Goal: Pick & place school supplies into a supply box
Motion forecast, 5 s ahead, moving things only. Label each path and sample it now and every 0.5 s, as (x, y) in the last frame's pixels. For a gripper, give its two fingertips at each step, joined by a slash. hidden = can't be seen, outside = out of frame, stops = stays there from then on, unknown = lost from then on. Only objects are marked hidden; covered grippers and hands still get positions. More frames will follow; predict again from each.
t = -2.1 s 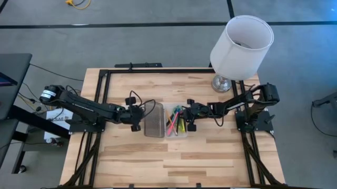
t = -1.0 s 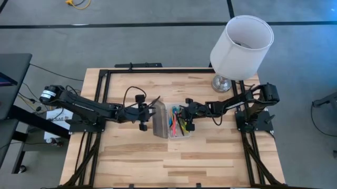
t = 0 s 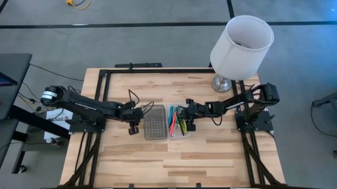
clear supply box with gray lid: (167, 121) (168, 121) (169, 121) (171, 120) (174, 119) (176, 119) (177, 119) (179, 119) (180, 120) (178, 119) (177, 119)
robot's left gripper: (140, 118)/(141, 121) (146, 122)/(147, 125) (149, 119)/(149, 122) (154, 116)/(154, 120) (160, 116)/(159, 119) (167, 116)/(167, 119) (170, 115)/(170, 119) (170, 115)/(169, 119) (169, 115)/(169, 118) (168, 115)/(168, 118) (166, 114)/(166, 118)
robot's right gripper: (179, 117)/(179, 115) (179, 117)/(179, 115) (179, 118)/(179, 115) (179, 118)/(179, 115) (179, 118)/(179, 115) (179, 118)/(179, 115) (179, 118)/(179, 115) (181, 118)/(181, 115) (192, 109)/(193, 107) (184, 116)/(184, 113) (181, 115)/(181, 113)

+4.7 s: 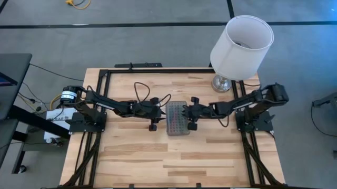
robot's left gripper: (166, 115)/(166, 118) (166, 114)/(166, 118) (167, 112)/(167, 115) (154, 109)/(154, 113) (147, 113)/(147, 117) (147, 116)/(147, 119) (147, 115)/(147, 119) (147, 116)/(147, 119) (146, 116)/(146, 120) (144, 110)/(145, 114) (138, 108)/(139, 111)
robot's right gripper: (183, 114)/(183, 112) (182, 116)/(182, 113) (184, 116)/(184, 113) (200, 114)/(200, 111) (198, 118)/(198, 115) (187, 120)/(187, 118) (186, 118)/(186, 115) (185, 113)/(185, 111) (183, 114)/(183, 111) (184, 112)/(184, 109) (194, 113)/(194, 110)

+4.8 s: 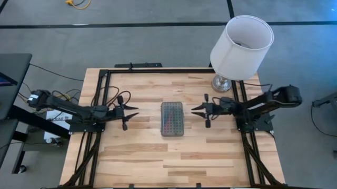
robot's left gripper: (139, 109)/(139, 112) (137, 108)/(138, 112) (136, 108)/(136, 112) (134, 106)/(135, 109) (132, 105)/(133, 108) (131, 105)/(132, 108) (130, 110)/(130, 114) stops
robot's right gripper: (190, 112)/(190, 110) (196, 113)/(195, 110) (199, 113)/(199, 110) (204, 110)/(204, 107) (207, 107)/(208, 104) (211, 107)/(211, 104) (211, 111)/(211, 109) stops

